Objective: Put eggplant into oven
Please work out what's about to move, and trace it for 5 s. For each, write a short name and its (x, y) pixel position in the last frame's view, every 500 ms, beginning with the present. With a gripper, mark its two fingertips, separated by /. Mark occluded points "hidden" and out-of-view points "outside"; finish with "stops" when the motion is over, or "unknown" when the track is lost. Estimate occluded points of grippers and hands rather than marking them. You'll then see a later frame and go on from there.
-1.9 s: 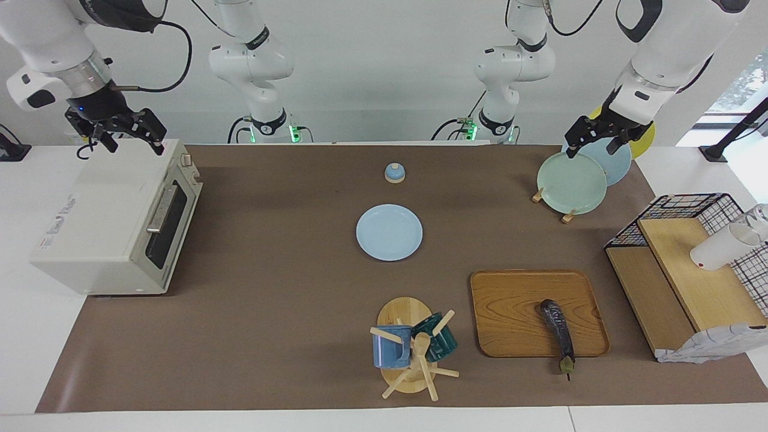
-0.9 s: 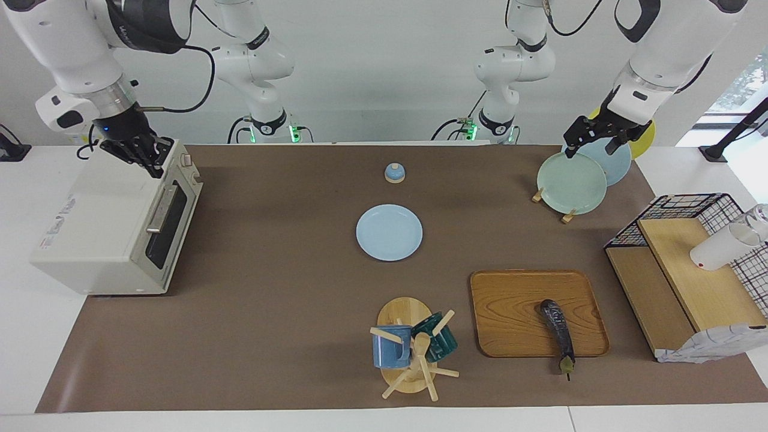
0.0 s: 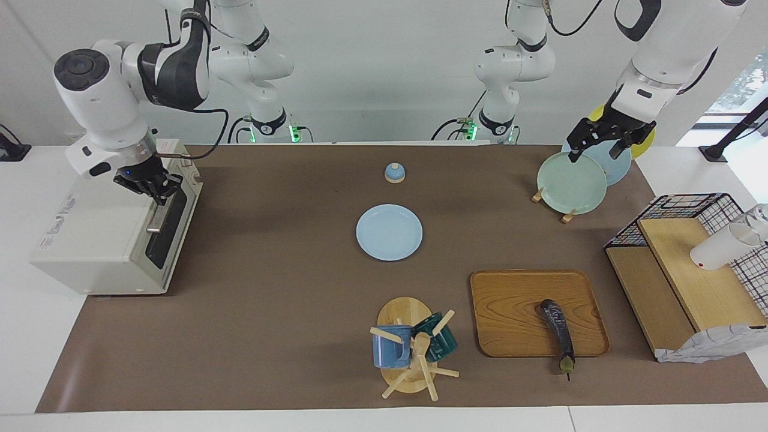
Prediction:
dark purple eggplant: (559, 332) (559, 332) (559, 332) (559, 332) (559, 332) (560, 332) (555, 311) (526, 265) (475, 227) (428, 216) (405, 222)
oven door with glass window: (170, 224) (170, 224) (173, 225) (184, 230) (194, 234) (201, 238) (207, 241) stops
robot's left gripper: (577, 173)/(615, 170) (554, 247)/(590, 243) (548, 292)/(582, 288) (552, 311)/(585, 307) (544, 315)/(576, 311) (548, 316)/(565, 314) (544, 305)/(559, 303) (509, 237)/(525, 236) (462, 206)/(477, 204) (414, 198)/(428, 197) (387, 212)/(401, 211)
robot's right gripper: (161, 206)/(161, 206) (161, 207)/(161, 207) (166, 209)/(166, 209) (210, 228)/(211, 228) (225, 240)/(225, 240) (239, 251)/(239, 251) (252, 255)/(252, 255) (266, 251)/(267, 251) (242, 220)/(257, 220) (218, 190)/(235, 190) (212, 192)/(237, 192)

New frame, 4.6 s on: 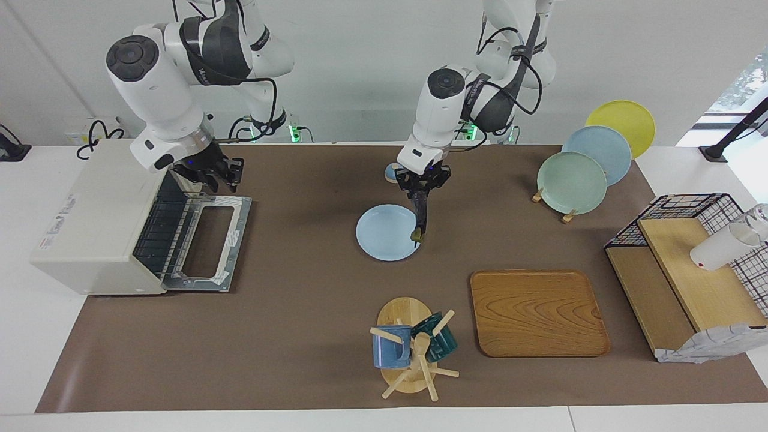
dark purple eggplant: (420, 215) (402, 224) (391, 229) (385, 232) stops
robot's left gripper: (409, 199)/(423, 197) (384, 215)/(398, 214) (378, 215)/(395, 214) (387, 208)/(418, 206) (489, 200)/(522, 195) (534, 183)/(571, 180) (543, 158)/(580, 155) (555, 170)/(593, 165) (555, 171)/(592, 166) (549, 169)/(584, 166) (547, 168)/(583, 164)
robot's right gripper: (216, 189)/(233, 190) (211, 192)/(237, 191) (201, 191)/(242, 189) (208, 198)/(249, 195) (297, 206)/(336, 205) (396, 229)/(431, 229) (408, 237)/(440, 234) (412, 230)/(429, 229) (414, 228)/(428, 226) (418, 226)/(422, 226) (411, 224)/(412, 224)

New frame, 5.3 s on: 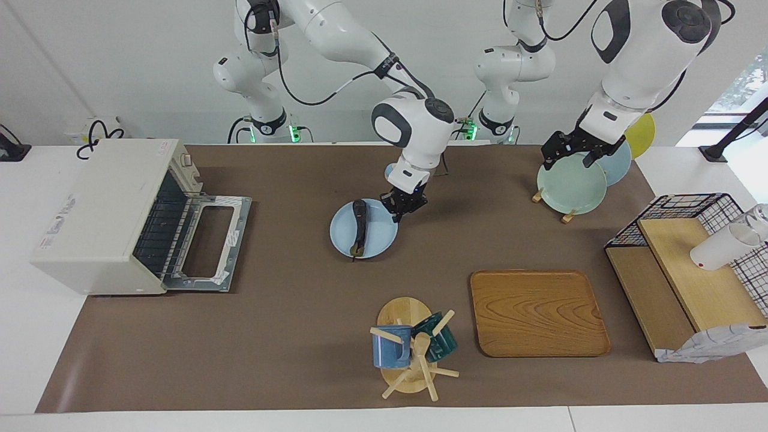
dark purple eggplant: (359, 228) (296, 220) (223, 204) (161, 208) (160, 216) (166, 217) (169, 218) (170, 218) (170, 218) (164, 218) (151, 217)
light blue plate: (364, 228) (297, 222) (226, 203) (163, 211) (163, 221) (170, 222) (172, 222) (173, 222) (173, 222) (166, 221) (150, 220)
oven door with glass window: (209, 242) (209, 242) (209, 242) (209, 242) (209, 242) (209, 242) (209, 242) (209, 242) (209, 242) (199, 238) (179, 228)
robot's right gripper: (393, 223)/(394, 223) (309, 211)/(310, 211) (218, 200)/(219, 200) (190, 206)/(192, 206) (198, 217)/(199, 217) (192, 217)/(215, 217) (245, 231)/(246, 231) (252, 239)/(252, 239) (244, 239)/(245, 240) (240, 235)/(240, 235) (184, 211)/(185, 211)

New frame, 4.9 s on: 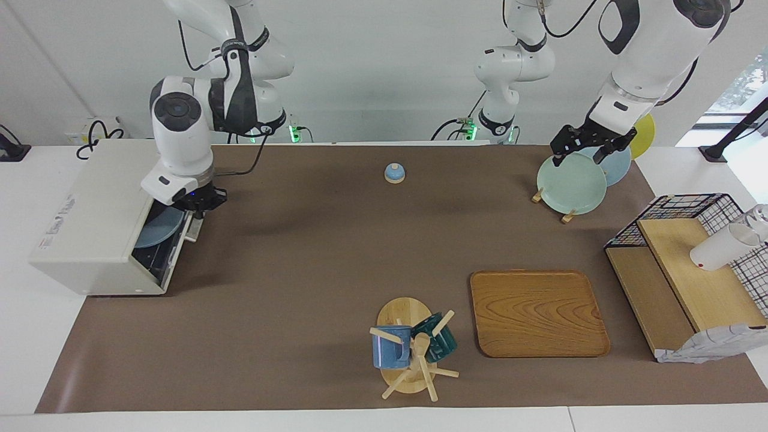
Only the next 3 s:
robot's right gripper: (199, 216)/(200, 216) (168, 199)/(172, 199) (146, 170)/(178, 169) (146, 163)/(190, 160) (148, 169)/(193, 166) (143, 169)/(187, 167) (138, 167)/(183, 166)

